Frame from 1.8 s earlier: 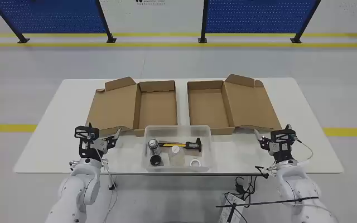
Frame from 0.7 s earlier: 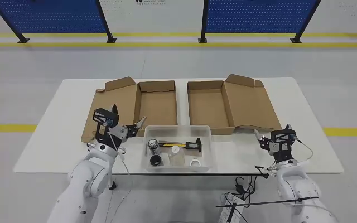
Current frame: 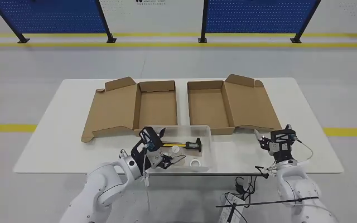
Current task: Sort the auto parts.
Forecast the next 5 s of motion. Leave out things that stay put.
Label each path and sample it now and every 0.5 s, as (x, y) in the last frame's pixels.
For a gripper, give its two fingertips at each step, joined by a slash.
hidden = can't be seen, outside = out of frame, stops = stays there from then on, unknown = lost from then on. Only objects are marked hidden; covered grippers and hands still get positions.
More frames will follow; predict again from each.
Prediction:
clear plastic bottle: (176, 156) (176, 156) (176, 155) (177, 154) (177, 153) (177, 142) (183, 146) (183, 154) (183, 155) (178, 144) (167, 119)
robot's left gripper: (165, 130)/(186, 163) (168, 141)/(187, 172) (171, 142)/(190, 171) (175, 146)/(187, 163) (176, 143)/(187, 159) (176, 132)/(188, 147) (179, 133)/(190, 153) (180, 139)/(187, 163) (180, 139)/(187, 162) (176, 132)/(186, 152) (161, 108)/(177, 121)

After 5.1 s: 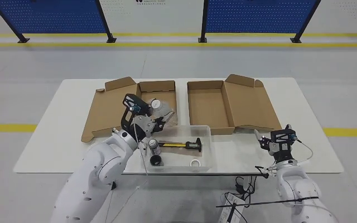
clear plastic bottle: (165, 114) (153, 103) (150, 104) (149, 108) (147, 111) (146, 114) stops
robot's left gripper: (159, 103)/(175, 115) (150, 92)/(167, 101) (146, 96)/(163, 102) (145, 100)/(161, 104) (143, 104)/(159, 108) (138, 106)/(159, 111) (135, 103)/(163, 112) (138, 101)/(167, 115) (149, 116)/(176, 135) (150, 128)/(175, 149) (148, 133)/(172, 153)

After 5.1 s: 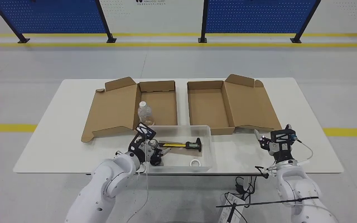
small spray can: (155, 147) (155, 147) (154, 147) (153, 148) (152, 148) (153, 149) (153, 149) (160, 146) (169, 144) (178, 152) (187, 160)
robot's left gripper: (148, 134)/(172, 153) (149, 136)/(173, 155) (155, 139)/(172, 153) (151, 137)/(172, 155) (149, 137)/(167, 152) (149, 139)/(165, 152) (153, 143)/(162, 150) (157, 139)/(166, 147) (171, 134)/(180, 144) (186, 144)/(193, 157) (187, 146)/(194, 159)

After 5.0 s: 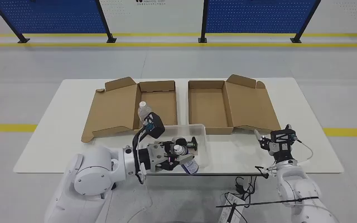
small spray can: (187, 160) (187, 157) (199, 134) (188, 119) (181, 109) (178, 109) (172, 111) (170, 114) (171, 118) hidden hidden
robot's left gripper: (187, 146)/(194, 159) (187, 143)/(194, 156) (200, 123)/(209, 135) (194, 106)/(204, 116) (181, 98)/(191, 106) (180, 100)/(190, 108) (170, 103)/(180, 108) (167, 106)/(177, 111) (168, 110)/(178, 114) (160, 107)/(184, 118) (162, 100)/(188, 115)

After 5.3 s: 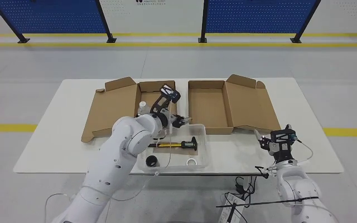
metal cylinder with black top: (153, 162) (153, 162) (153, 162) (153, 162) (153, 162) (153, 162) (153, 162) (153, 162) (153, 162) (154, 161) (160, 159)
robot's left gripper: (168, 103)/(193, 123) (162, 130)/(179, 156) (160, 133)/(177, 159) (158, 132)/(174, 160) (154, 136)/(166, 164) (151, 144)/(157, 161) (148, 148)/(152, 163) (148, 151)/(151, 164) (150, 152)/(153, 164) (153, 156)/(155, 164) (158, 157)/(158, 158)

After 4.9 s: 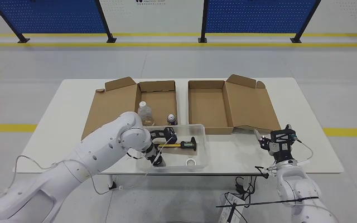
metal cylinder with black top: (158, 161) (168, 152) (180, 162) (182, 165) (182, 166) (180, 162) (178, 156) (179, 151) (176, 120) (171, 113) (167, 106)
robot's left gripper: (157, 159)/(157, 159) (166, 148)/(166, 148) (179, 156)/(179, 157) (182, 162)/(182, 162) (181, 162)/(181, 163) (181, 161)/(181, 161) (178, 153)/(178, 153) (178, 148)/(178, 148) (174, 119)/(174, 119) (159, 102)/(160, 103) (164, 103)/(164, 103)

